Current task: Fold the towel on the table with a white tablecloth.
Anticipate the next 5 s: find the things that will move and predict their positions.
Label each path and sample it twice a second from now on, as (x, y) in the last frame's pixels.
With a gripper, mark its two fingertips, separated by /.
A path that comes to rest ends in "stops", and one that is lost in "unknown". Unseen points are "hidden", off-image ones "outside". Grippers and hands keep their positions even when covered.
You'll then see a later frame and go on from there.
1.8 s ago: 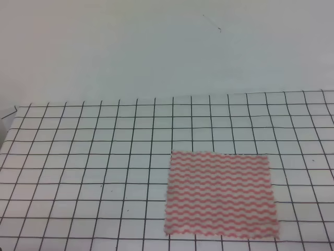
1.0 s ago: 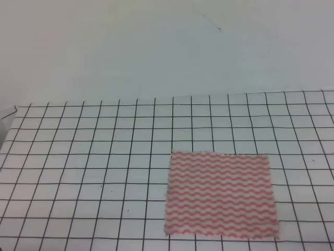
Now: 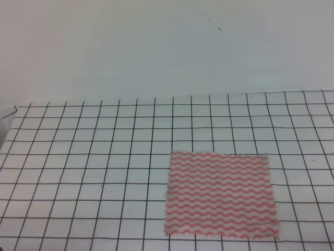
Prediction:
left gripper: outside outside outside (27, 225)/(17, 218) (12, 189)/(7, 184) (37, 177)/(35, 170) (100, 182)/(99, 171) (125, 174)/(127, 163) (151, 213)/(152, 202) (162, 218)/(163, 208) (165, 225)/(173, 217)

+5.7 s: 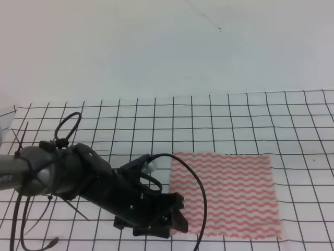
pink and white wavy towel: (223, 196) (224, 195) (225, 193) (225, 188) (225, 182) (224, 180) stops
left gripper: (169, 235)/(187, 229) (178, 231)/(188, 226) (189, 223)/(194, 218) (193, 203)/(197, 198) (193, 186)/(197, 182) (192, 185)/(196, 181) (190, 186)/(195, 181) (190, 187)/(195, 182) (191, 189)/(196, 184) stops
right gripper: outside outside (319, 184)/(321, 196) (311, 188)/(314, 200) (292, 199)/(296, 209) (268, 208)/(273, 215) (263, 180)/(268, 186) (253, 180)/(259, 185) (249, 195)/(255, 199) (249, 187)/(255, 191) (249, 190)/(255, 194)

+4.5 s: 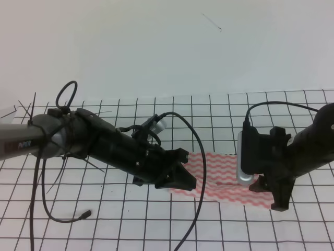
pink and white wavy towel: (223, 178) (223, 178) (223, 178) (222, 178) (221, 175) (221, 172) (228, 168) stops
left gripper: (192, 189)/(196, 185) (192, 189)/(196, 185) (192, 190)/(197, 185) (181, 174)/(196, 164) (165, 154)/(178, 142) (159, 156)/(173, 146) (159, 156)/(173, 146) (158, 157)/(171, 149) (141, 153)/(155, 143) (135, 148)/(146, 137) (133, 145)/(144, 134)
right gripper: (249, 187)/(255, 191) (249, 190)/(255, 194) (249, 183)/(255, 186) (248, 179)/(255, 183) (242, 163)/(248, 166) (235, 152)/(242, 155) (249, 158)/(255, 162) (245, 152)/(252, 156) (227, 151)/(236, 154) (209, 161)/(224, 165) (201, 168)/(218, 173)

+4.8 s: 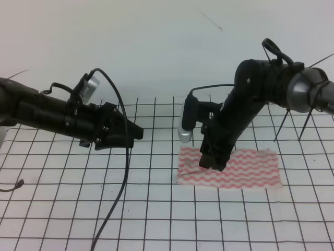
left gripper: (133, 145)/(144, 134) (133, 144)/(144, 133) (133, 144)/(144, 133) (133, 144)/(144, 133) (133, 145)/(144, 134) (136, 146)/(145, 135) (137, 143)/(146, 132) (138, 140)/(147, 128) (139, 137)/(148, 126) stops
right gripper: (201, 165)/(219, 169) (200, 170)/(217, 175) (199, 160)/(214, 169) (198, 151)/(212, 162) (209, 143)/(221, 150) (252, 147)/(260, 150) (267, 161)/(283, 159) (270, 161)/(287, 161) (269, 163)/(285, 163) (270, 164)/(283, 164) (270, 163)/(279, 164)

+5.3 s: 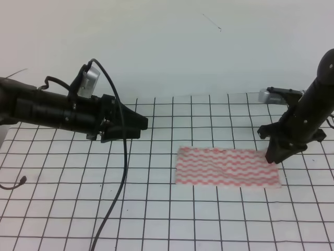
pink and white wavy towel: (228, 167) (228, 167) (228, 167) (228, 167) (227, 167) (223, 166) (209, 165) (204, 164) (199, 166) stops
right gripper: (268, 162)/(277, 163) (263, 161)/(280, 162) (265, 161)/(281, 162) (259, 162)/(276, 161) (262, 163)/(272, 162) (250, 154)/(258, 153) (219, 152)/(226, 151) (197, 155)/(204, 155) (182, 161)/(190, 162) (179, 159)/(189, 160) (186, 144)/(193, 150)

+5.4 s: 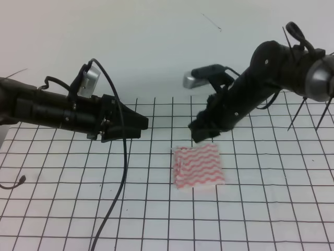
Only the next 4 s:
left gripper: (140, 136)/(148, 123) (140, 136)/(148, 123) (140, 135)/(148, 123) (140, 135)/(149, 122) (140, 135)/(149, 122) (140, 135)/(149, 122) (137, 114)/(144, 104) (131, 83)/(136, 76) (103, 111)/(106, 101)
right gripper: (191, 134)/(196, 142) (196, 142)/(204, 153) (197, 152)/(208, 164) (193, 159)/(203, 172) (180, 149)/(185, 163) (172, 149)/(176, 161) (193, 96)/(198, 107) (231, 23)/(238, 34) outside

